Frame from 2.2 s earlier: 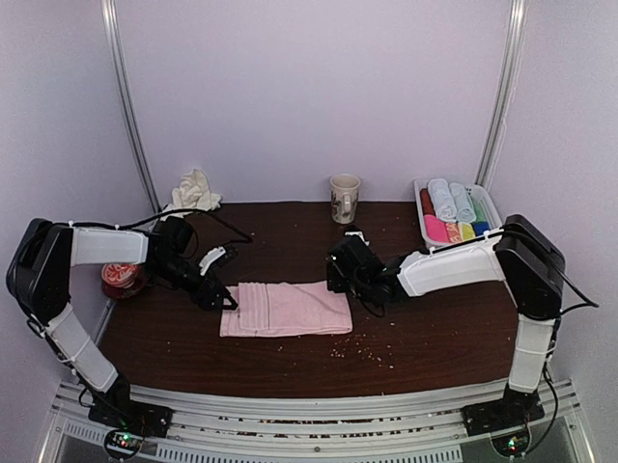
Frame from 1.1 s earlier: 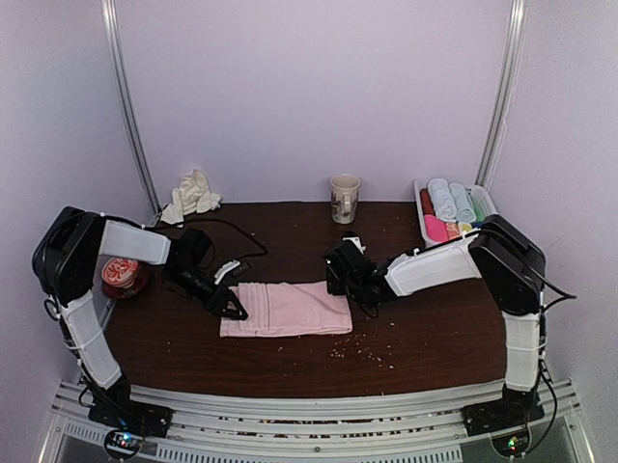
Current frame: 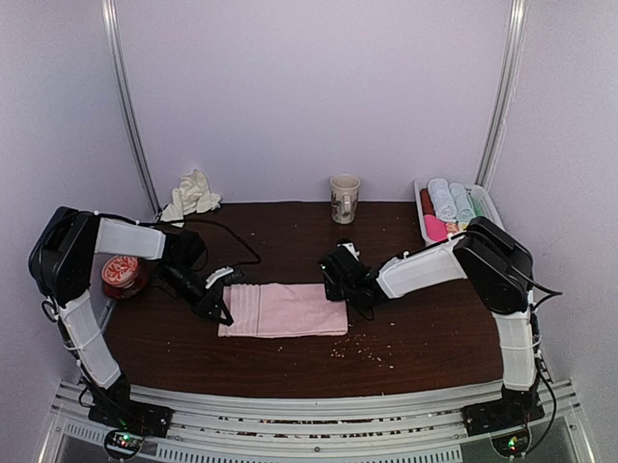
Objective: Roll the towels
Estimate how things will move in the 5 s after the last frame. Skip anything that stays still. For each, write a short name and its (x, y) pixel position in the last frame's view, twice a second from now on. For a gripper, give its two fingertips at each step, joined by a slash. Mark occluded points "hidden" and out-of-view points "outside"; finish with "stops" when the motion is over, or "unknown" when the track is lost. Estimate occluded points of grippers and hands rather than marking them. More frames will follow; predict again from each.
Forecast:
robot's left gripper: (231, 322)/(231, 322) (227, 321)/(231, 325) (223, 284)/(231, 293) (225, 281)/(234, 288) (230, 277)/(236, 283) (233, 277)/(238, 283) (236, 284)/(236, 284) (230, 274)/(230, 274) (219, 276)/(228, 282) (217, 234)/(228, 244) (242, 280)/(244, 282)
robot's right gripper: (334, 280)/(360, 276) (331, 283)/(359, 277) (330, 280)/(359, 273) (330, 280)/(358, 275) (329, 280)/(356, 274) (328, 281)/(355, 275) (329, 284)/(355, 278) (329, 284)/(355, 278) (325, 286)/(353, 278) (317, 271)/(351, 262) (323, 280)/(327, 279)

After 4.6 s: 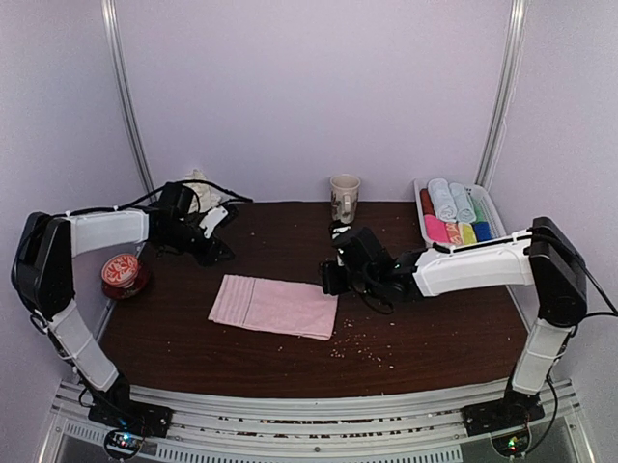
pink towel: (274, 307) (273, 307) (271, 306) (269, 303) (268, 301) (268, 300) (268, 300) (268, 300) (279, 292) (305, 282) (323, 278)
robot's left gripper: (230, 252)/(235, 257) (241, 283)/(242, 285) (240, 280)/(242, 282) (230, 259)/(247, 279) (229, 279)/(235, 290) (229, 293)/(234, 303) (223, 264)/(239, 287) (177, 236)/(197, 253) (174, 244)/(193, 261) (177, 243)/(194, 265) (235, 254)/(240, 293)
robot's right gripper: (320, 272)/(343, 267) (321, 280)/(324, 280) (319, 287)/(323, 287) (310, 277)/(318, 277) (296, 313)/(303, 313) (298, 323)/(305, 323) (278, 289)/(310, 282) (259, 274)/(292, 259) (269, 279)/(301, 266) (325, 262)/(359, 262) (348, 228)/(385, 235)

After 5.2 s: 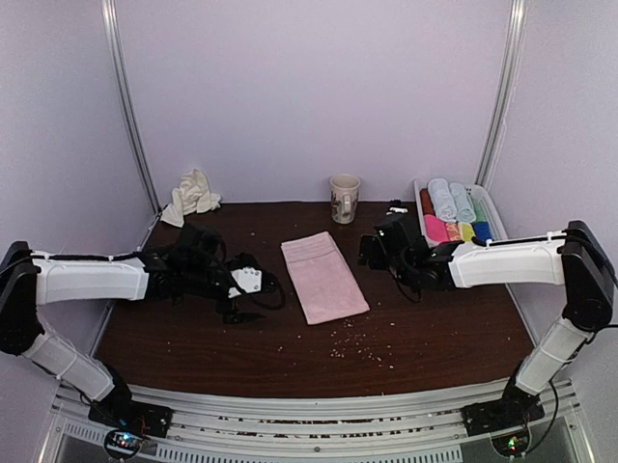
pink towel: (323, 278) (323, 278) (323, 278) (323, 278) (317, 279) (310, 288) (306, 289) (303, 292) (299, 294) (295, 296) (294, 294)
robot's left gripper: (266, 273)/(264, 316) (304, 301)/(297, 339) (315, 308)/(311, 331) (314, 317)/(314, 318) (296, 317)/(296, 318) (284, 325)/(284, 326) (279, 321)/(278, 322) (276, 325)/(276, 326) (274, 314)/(264, 341) (266, 308)/(257, 344) (268, 305)/(260, 341)
robot's right gripper: (363, 243)/(401, 246) (390, 253)/(428, 256) (400, 252)/(438, 257) (395, 264)/(433, 261) (355, 314)/(384, 282) (330, 356)/(341, 315) (321, 347)/(327, 318) (321, 338)/(322, 328) (312, 337)/(312, 336) (309, 340)/(309, 339) (299, 327)/(299, 327)

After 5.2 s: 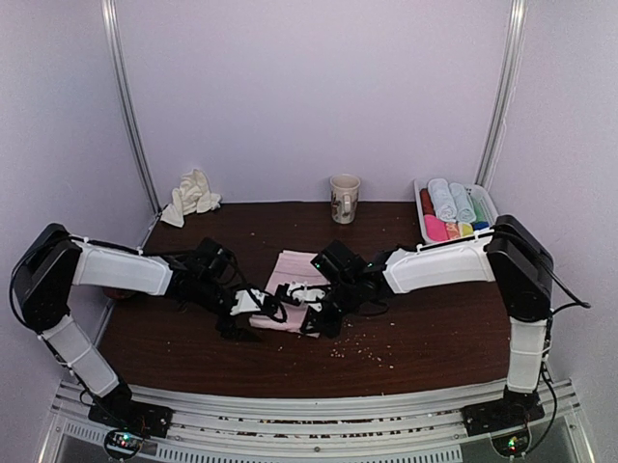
pink towel: (294, 293) (297, 294) (299, 292) (300, 290) (301, 288) (303, 285) (304, 282) stops
robot's left gripper: (267, 310)/(261, 339) (268, 320)/(267, 325) (267, 323)/(266, 324) (270, 320)/(270, 321) (269, 318)/(269, 319) (271, 311)/(271, 312) (272, 308)/(272, 309) (266, 288)/(268, 310) (256, 276)/(257, 313) (269, 295)/(264, 321) (272, 295)/(267, 317)
robot's right gripper: (303, 330)/(303, 330) (309, 334)/(309, 334) (312, 324)/(313, 322) (315, 316)/(316, 314) (317, 317)/(317, 317) (320, 312)/(320, 312) (320, 308)/(320, 308) stops

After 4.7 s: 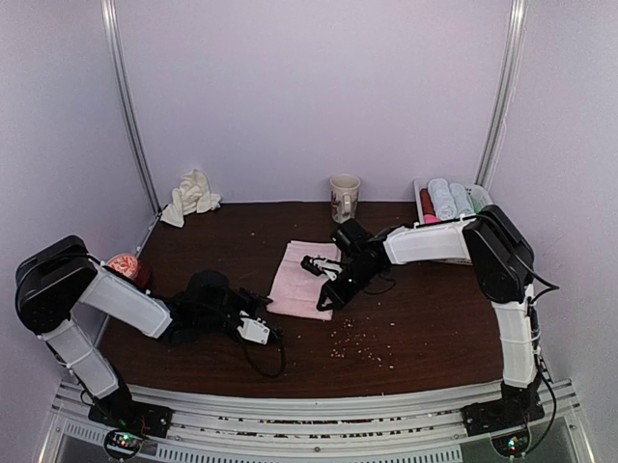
pink towel: (305, 281) (305, 281) (305, 282) (305, 283) (304, 285) (304, 287) (303, 289) (298, 293) (292, 302) (291, 315) (293, 321)
robot's left gripper: (270, 300)/(265, 324) (273, 295)/(268, 313) (273, 302)/(271, 307) (272, 309)/(272, 310) (275, 314)/(274, 315) (273, 319)/(273, 320) (273, 323)/(272, 324) (269, 325)/(268, 327) (258, 335)/(257, 336) (251, 333)/(242, 354) (245, 306)/(240, 342)
robot's right gripper: (321, 307)/(321, 307) (321, 307)/(321, 307) (321, 307)/(321, 307) (329, 305)/(334, 301) (337, 332)/(345, 305) (325, 345)/(328, 317) (319, 332)/(320, 310) (315, 322)/(315, 321) (304, 339)/(304, 337) (303, 359)/(303, 357) (305, 358)/(305, 356)

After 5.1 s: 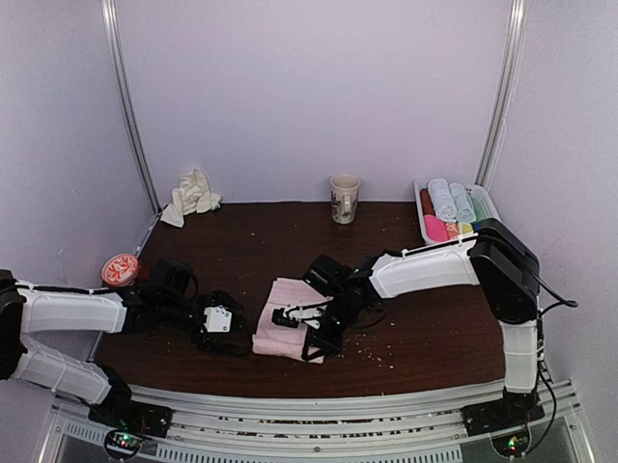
robot's left gripper: (243, 308)/(239, 344) (251, 313)/(243, 349) (258, 326)/(250, 354) (265, 328)/(258, 350) (263, 339)/(263, 340) (269, 344)/(268, 345) (271, 343)/(271, 345) (269, 343)/(268, 345) (268, 344)/(268, 346) (267, 342)/(264, 349) (255, 309)/(248, 346)
robot's right gripper: (306, 356)/(306, 355) (306, 355)/(307, 354) (307, 354)/(307, 353) (307, 354)/(307, 353) (307, 354)/(307, 353) (322, 341)/(327, 329) (333, 352)/(337, 325) (323, 359)/(322, 332) (312, 347)/(311, 328) (309, 343)/(308, 338) (303, 344)/(303, 339)

